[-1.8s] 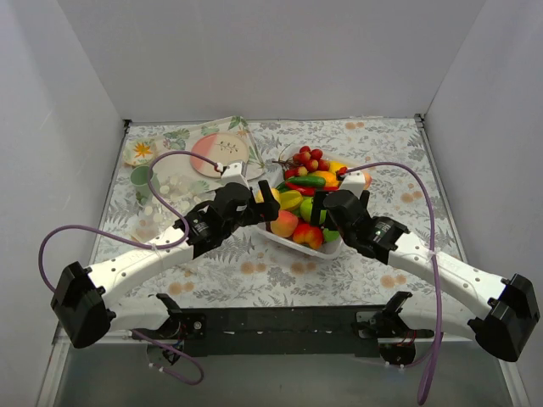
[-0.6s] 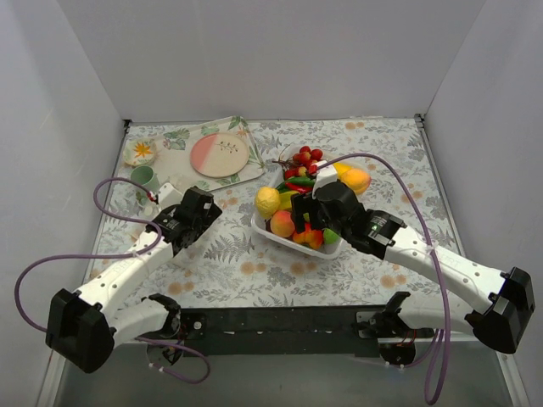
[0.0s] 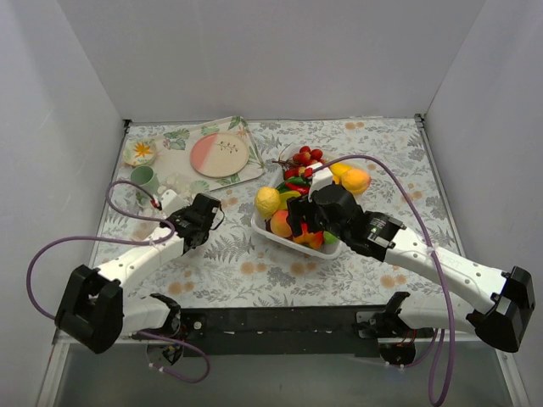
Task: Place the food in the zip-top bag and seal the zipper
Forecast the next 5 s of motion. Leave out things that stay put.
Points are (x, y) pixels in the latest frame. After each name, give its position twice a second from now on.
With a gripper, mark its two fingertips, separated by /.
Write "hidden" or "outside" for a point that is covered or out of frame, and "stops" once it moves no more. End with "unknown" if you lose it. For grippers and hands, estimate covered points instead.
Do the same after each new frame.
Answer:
clear zip-top bag: (174, 215) (183, 188) (191, 169) (195, 165) (207, 173) (224, 188) (237, 200) stops
robot's left gripper: (195, 227)/(198, 223) (197, 182)/(198, 180) (199, 169)/(199, 167) (202, 171)/(203, 169) (192, 182)/(214, 168) (206, 188)/(220, 190) (230, 198)/(243, 206) (233, 199)/(246, 206) (234, 196)/(238, 198) (228, 193)/(241, 199) (229, 195)/(247, 204)
robot's right gripper: (287, 218)/(312, 207) (261, 220)/(280, 206) (232, 224)/(246, 207) (220, 209)/(224, 205) (226, 165)/(227, 165) (245, 173)/(246, 173) (251, 173)/(252, 173) (251, 176)/(252, 176) (253, 179)/(254, 179) stops

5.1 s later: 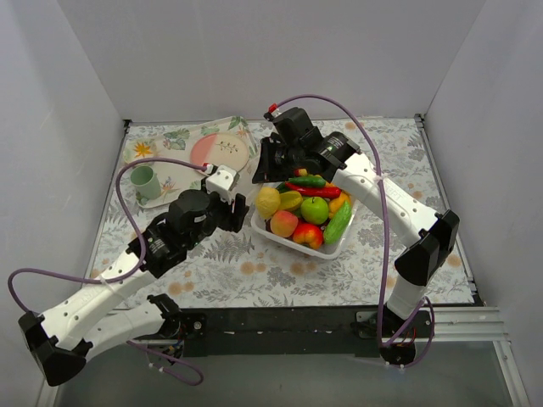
clear zip-top bag: (238, 201) (238, 201) (240, 202) (240, 203) (238, 203) (234, 205) (233, 208) (231, 209) (230, 208) (230, 206) (225, 212)
robot's left gripper: (230, 197)/(248, 206) (231, 201)/(241, 205) (228, 199)/(244, 205) (229, 202)/(247, 211) (234, 204)/(237, 205) (231, 201)/(233, 201) (234, 201)/(236, 201) (232, 201)/(234, 201) (229, 202)/(231, 202) (222, 206)/(224, 206) (208, 214)/(219, 209)
robot's right gripper: (255, 180)/(256, 180) (256, 181)/(256, 181) (256, 183)/(257, 183) (255, 183)/(256, 183) (253, 185)/(254, 185) (237, 179)/(255, 175) (241, 189)/(256, 183) (237, 194)/(249, 189) (231, 199)/(242, 194) (254, 191)/(254, 191) (234, 201)/(234, 201)

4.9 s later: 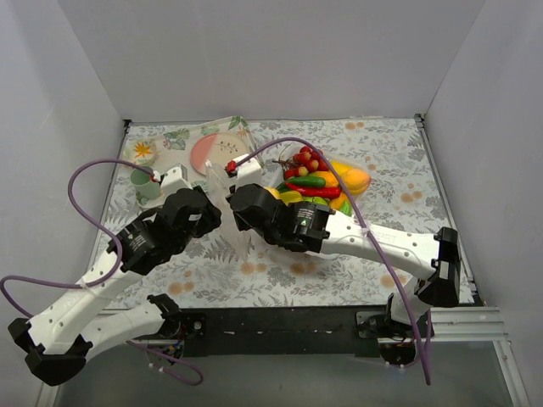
clear zip-top bag: (226, 212) (224, 209) (222, 205) (222, 206) (221, 203) (221, 202) (219, 201) (220, 201) (224, 197) (227, 203) (230, 203)
yellow lemon: (267, 201) (267, 201) (267, 201) (267, 201) (267, 201) (267, 200) (257, 189) (246, 189) (245, 192) (222, 225) (221, 224)
robot's left gripper: (210, 214)/(219, 210) (207, 209)/(209, 208) (192, 207)/(194, 207) (208, 201)/(210, 201) (214, 195)/(216, 194) (223, 198)/(225, 198) (226, 197)/(228, 196) (230, 198)/(232, 197) (234, 187)/(236, 187) (230, 194)/(231, 194) (228, 193)/(230, 192)
robot's right gripper: (237, 205)/(237, 205) (235, 199)/(235, 199) (243, 196)/(243, 196) (239, 200)/(257, 191) (258, 197)/(281, 191) (261, 200)/(276, 197) (255, 181)/(273, 178) (237, 187)/(254, 186) (236, 189)/(256, 187) (241, 191)/(268, 185) (266, 218)/(291, 209)

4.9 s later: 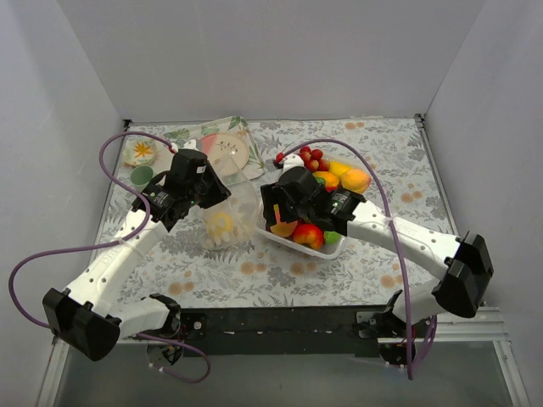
pink-orange peach: (283, 223) (283, 223) (285, 219) (280, 199) (261, 203) (233, 226) stops
green apple: hidden hidden hidden (314, 210) (314, 210) (314, 210) (314, 210) hidden hidden (297, 185) (270, 195)
yellow starfruit: (283, 203) hidden hidden (283, 220) stops
robot's left gripper: (228, 193)/(230, 192) (229, 193)/(231, 192) (231, 192)/(233, 191) (235, 193)/(236, 192) (237, 194)/(239, 193) (236, 194)/(238, 193) (237, 193)/(239, 192) (238, 194)/(240, 193) stops
robot's right gripper: (265, 214)/(289, 205) (270, 225)/(294, 216) (276, 225)/(299, 217) (273, 200)/(298, 193) (244, 200)/(267, 192) (246, 195)/(273, 185) (292, 210)/(321, 201) (299, 216)/(327, 207) (305, 211)/(325, 205) (289, 189)/(312, 183) (254, 201)/(273, 192)

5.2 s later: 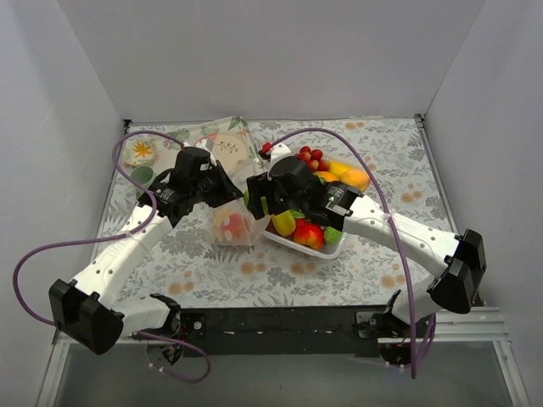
clear zip-top bag: (236, 205) (237, 206) (239, 202) (240, 201) (239, 201) (238, 203) (239, 204) (238, 205) (238, 206) (236, 203) (225, 189)
yellow lemon: (226, 222) (225, 220) (232, 212) (232, 212) (232, 213) (233, 214) (236, 216) (236, 216) hidden hidden hidden
green apple: (257, 199) (253, 219) (251, 218) (251, 217) (247, 217) (245, 220) (248, 221) (248, 222) (248, 222) (247, 218) (232, 206)
light green bumpy gourd: (338, 222) (338, 222) (338, 222) (338, 222) (332, 211) (312, 193) (265, 177) (243, 188) (246, 205) (239, 207) (229, 195)
robot's left gripper: (241, 195)/(243, 194) (239, 193)/(240, 193) (235, 187)/(237, 186) (233, 187)/(234, 185) (230, 186)/(231, 185) (227, 189)/(228, 187) (231, 188)/(232, 187) (230, 188)/(231, 186) (230, 189)/(231, 187) (228, 189)/(229, 187) (214, 199)/(216, 198)
robot's right gripper: (248, 205)/(272, 195) (265, 200)/(294, 190) (324, 221)/(354, 219) (329, 217)/(357, 218) (329, 214)/(339, 214) (318, 183)/(332, 183) (252, 176)/(266, 171) (229, 183)/(256, 171) (240, 184)/(269, 173) (253, 205)/(270, 198) (234, 174)/(234, 174)

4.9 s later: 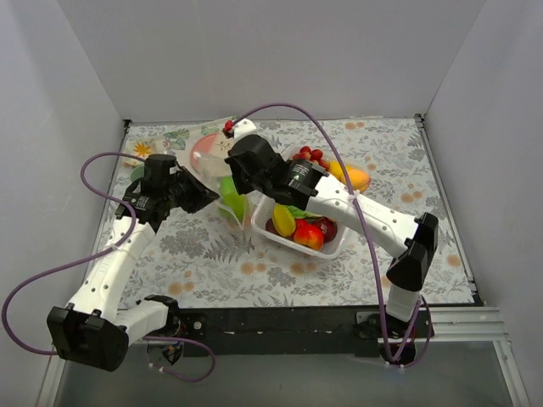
clear zip-top bag: (225, 188) (224, 192) (230, 200) (231, 202) (232, 201) (233, 200) (233, 199) (231, 201) stops
green apple: (232, 205) (232, 212) (237, 218) stops
light green bumpy gourd: (231, 194) (221, 199) (225, 210) stops
yellow starfruit: (283, 220) (283, 220) (283, 220) (283, 220) (285, 220) (282, 214) (256, 184) (239, 194) (236, 202) stops
robot's left gripper: (217, 196)/(218, 195) (206, 195)/(208, 194) (218, 201)/(219, 199) (222, 193)/(223, 191) (222, 190)/(224, 189) stops
robot's right gripper: (237, 177)/(237, 177) (242, 183)/(242, 183) (250, 196)/(271, 186) (277, 218)/(298, 209) (272, 219)/(291, 211) (283, 212)/(295, 207) (264, 178)/(278, 173) (229, 190)/(254, 178) (278, 213)/(305, 202) (299, 238)/(326, 229) (298, 237)/(323, 231)

